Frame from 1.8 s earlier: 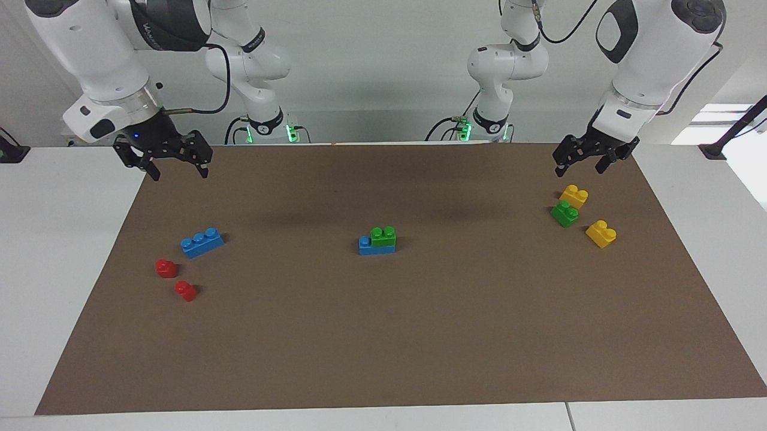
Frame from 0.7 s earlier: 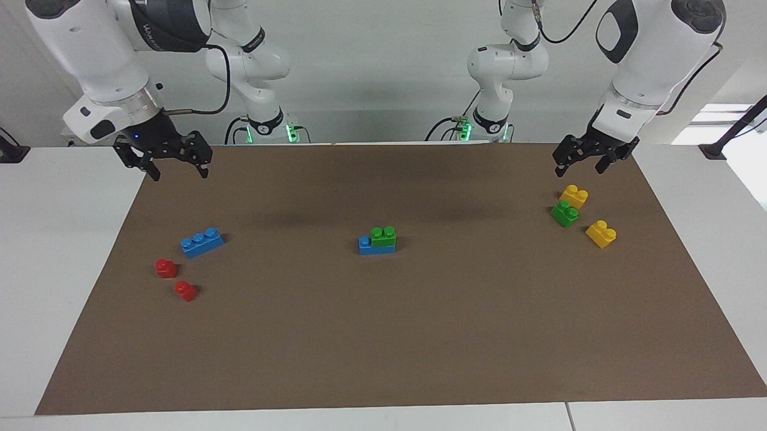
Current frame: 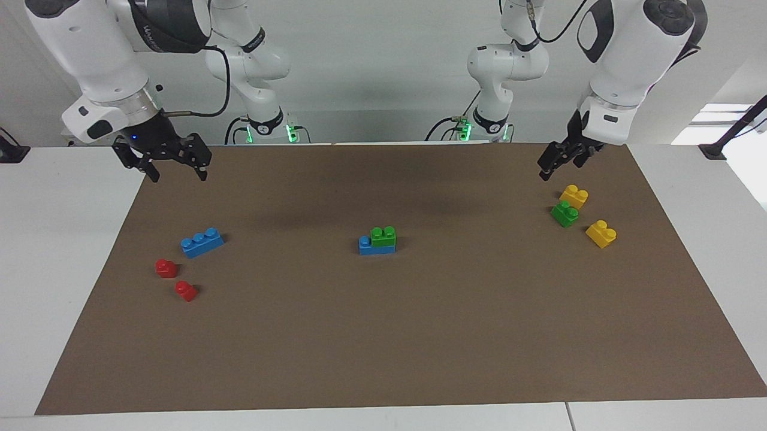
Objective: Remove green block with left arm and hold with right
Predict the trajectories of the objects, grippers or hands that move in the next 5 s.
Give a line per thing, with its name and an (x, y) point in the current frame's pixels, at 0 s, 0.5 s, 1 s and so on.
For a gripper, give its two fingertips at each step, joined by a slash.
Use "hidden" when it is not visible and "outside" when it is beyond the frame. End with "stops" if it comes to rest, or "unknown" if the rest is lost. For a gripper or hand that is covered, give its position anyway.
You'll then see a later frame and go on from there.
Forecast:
robot's left gripper: (527, 179)/(552, 161) (483, 183)/(491, 156) (461, 181)/(462, 154) (439, 192)/(434, 165) (408, 210)/(402, 182) (401, 224)/(394, 196) (391, 237)/(383, 210) (392, 246)/(383, 219) (392, 250)/(383, 223) stops
robot's right gripper: (163, 178)/(204, 183) (202, 173)/(225, 191) (263, 177)/(265, 206) (302, 202)/(299, 234) (325, 211)/(327, 241) (336, 217)/(339, 244) (343, 225)/(346, 251) (353, 232)/(356, 258) (362, 236)/(365, 261) (363, 243)/(365, 261) (364, 248)/(365, 257)

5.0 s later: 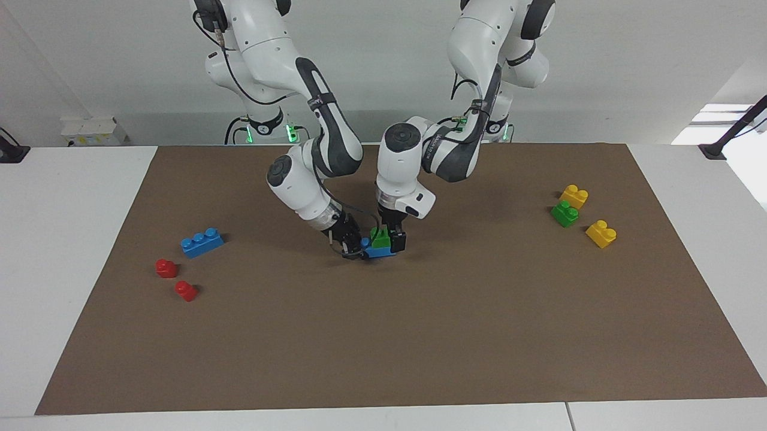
green block: (383, 238) (385, 239) (387, 239) (396, 235) (420, 236) (456, 245) (514, 248) (542, 243) (565, 239) (570, 242) (573, 249)
long blue block: (379, 248) (380, 249) (381, 249) (381, 250) (373, 249) (346, 248) (265, 249) (247, 255) (232, 260) (226, 261) (217, 263)
robot's left gripper: (394, 251)/(385, 225) (393, 249)/(386, 230) (392, 246)/(389, 237) (398, 241)/(394, 232) (423, 242)/(419, 232) (468, 256)/(466, 246) (518, 260)/(519, 249) (550, 254)/(554, 245) (570, 250)/(575, 243) (572, 257)/(577, 249) (575, 261)/(580, 254)
robot's right gripper: (364, 248)/(365, 257) (366, 249)/(367, 258) (366, 250)/(367, 259) (367, 251)/(367, 260) (367, 253)/(368, 262) (321, 251)/(322, 261) (251, 254)/(251, 263) (221, 259)/(221, 269) (220, 264)/(220, 274) (213, 265)/(214, 275) (206, 267)/(206, 276)

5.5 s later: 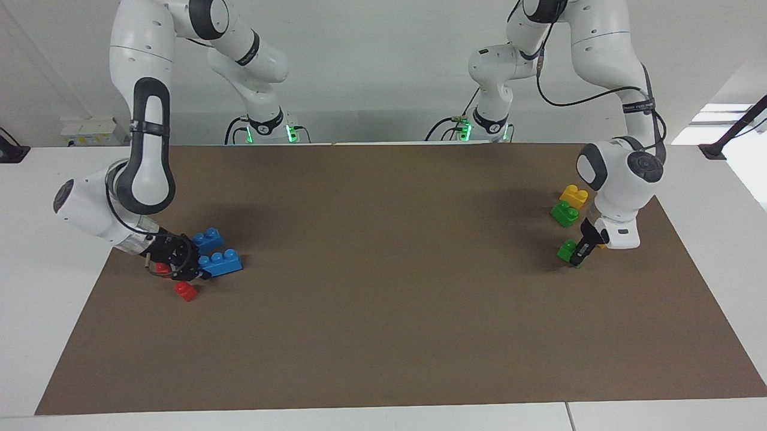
robot's left gripper: (574, 263)/(579, 256) (573, 264)/(579, 255) (571, 268)/(585, 248) (582, 256)/(597, 236) (586, 240)/(606, 221) (591, 208)/(624, 198) (580, 178)/(617, 173) (576, 162)/(613, 158) (579, 153)/(618, 149) stops
robot's right gripper: (209, 267)/(209, 277) (207, 264)/(207, 280) (195, 245)/(195, 268) (173, 220)/(191, 235) (151, 178)/(187, 183) (147, 156)/(192, 155) stops

